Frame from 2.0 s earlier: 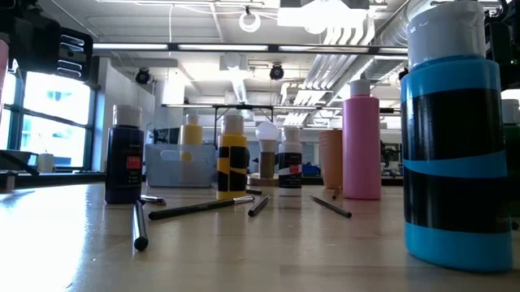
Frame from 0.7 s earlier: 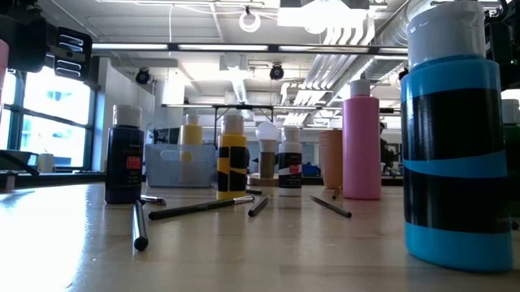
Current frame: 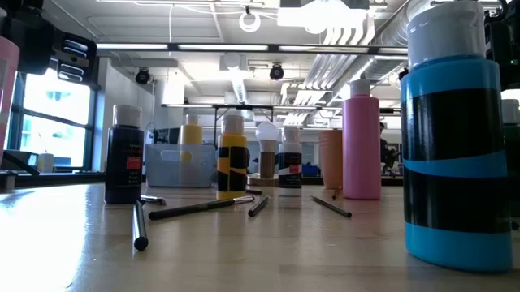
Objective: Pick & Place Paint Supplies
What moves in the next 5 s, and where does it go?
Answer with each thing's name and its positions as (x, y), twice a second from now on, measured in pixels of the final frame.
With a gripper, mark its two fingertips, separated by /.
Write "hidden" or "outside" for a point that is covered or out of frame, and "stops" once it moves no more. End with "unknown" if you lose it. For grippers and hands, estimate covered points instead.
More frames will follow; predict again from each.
pink paint bottle: (2, 91) (22, 87) (42, 84) (94, 60) (137, 46) (159, 55) (174, 75) (184, 101) (195, 127) (200, 142) (201, 148)
robot's left gripper: outside (6, 20)/outside (60, 18)/outside (142, 10)/outside (162, 12)/(163, 6) (167, 13)/(172, 10) (196, 49)/(201, 46) (207, 89)/(214, 87) (207, 104)/(215, 103) (203, 113)/(211, 112) (206, 119)/(214, 118)

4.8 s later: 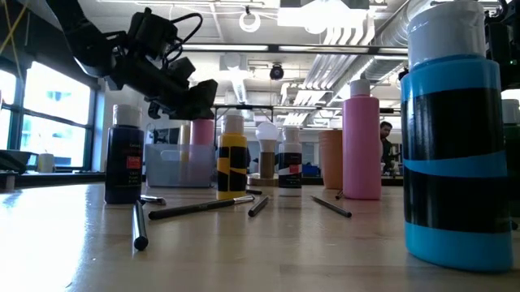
robot's left gripper: (207, 118)/(215, 117) (206, 120)/(214, 119) (207, 120)/(216, 120) (206, 105)/(220, 103) (206, 84)/(219, 79) (222, 83)/(228, 72) (231, 68)/(229, 52) (232, 64)/(230, 50) (230, 70)/(231, 57) (231, 64)/(233, 52) (233, 58)/(234, 47)
robot's right gripper: (400, 81)/(400, 81) (400, 81)/(400, 81) (401, 81)/(400, 81) (401, 81)/(400, 81) (401, 81)/(400, 81) (401, 81)/(400, 81) (401, 81)/(400, 81) (401, 82)/(401, 82) (402, 83)/(402, 83) (402, 83)/(402, 83) (400, 95)/(400, 95)

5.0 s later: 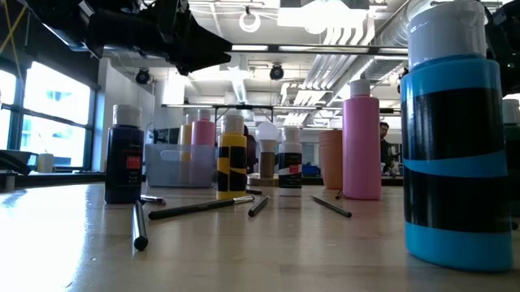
robot's left gripper: (233, 58)/(234, 47) (233, 58)/(234, 47) (233, 58)/(234, 47) (233, 59)/(234, 46) (244, 68)/(246, 57) (279, 65)/(280, 51) (323, 71)/(324, 56) (343, 85)/(345, 70) (343, 84)/(346, 69) (345, 83)/(351, 69) (358, 94)/(365, 80)

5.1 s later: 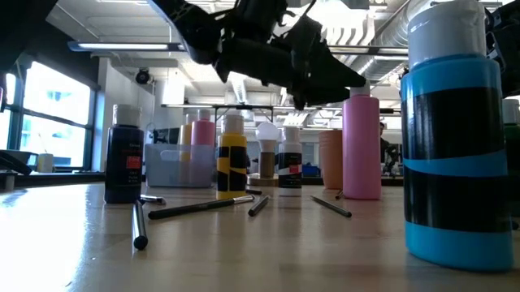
robot's left gripper: (357, 97)/(365, 84) (360, 92)/(367, 78) (366, 100)/(373, 87) (365, 105)/(373, 92) (366, 103)/(374, 89) (367, 99)/(375, 86) (368, 99)/(375, 85) (367, 100)/(374, 87) (367, 99)/(372, 91) stops

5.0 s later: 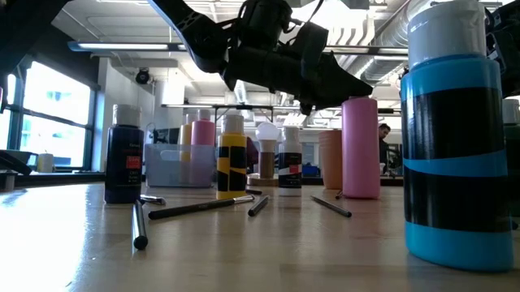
pink paint bottle: (360, 141) (364, 135) (357, 124) (308, 97) (254, 82) (204, 86) (178, 101) (174, 123) (174, 134) (174, 141) (174, 147)
robot's left gripper: (368, 98)/(372, 92) (368, 96)/(373, 89) (360, 86)/(365, 80) (315, 61)/(319, 54) (250, 50)/(256, 46) (209, 57)/(215, 52) (184, 75)/(191, 73) (187, 103)/(194, 103) (185, 103)/(192, 104) (184, 115)/(192, 115) (180, 116)/(188, 116)

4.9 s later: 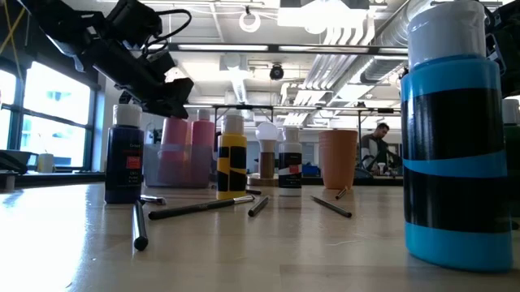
robot's left gripper: (181, 115)/(188, 115) (183, 117)/(190, 117) (177, 116)/(188, 117) (184, 90)/(197, 87) (197, 62)/(205, 54) (208, 45)/(207, 31) (208, 46)/(208, 35) (201, 63)/(199, 58) (188, 68)/(188, 67) stops
robot's right gripper: (402, 98)/(402, 98) (402, 98)/(402, 98) (402, 98)/(402, 98) (402, 98)/(402, 98) (402, 97)/(402, 98) (402, 97)/(401, 97) (397, 84)/(397, 85) (383, 90)/(383, 90) (368, 103)/(368, 103) (355, 129)/(355, 129) (347, 154)/(347, 154)

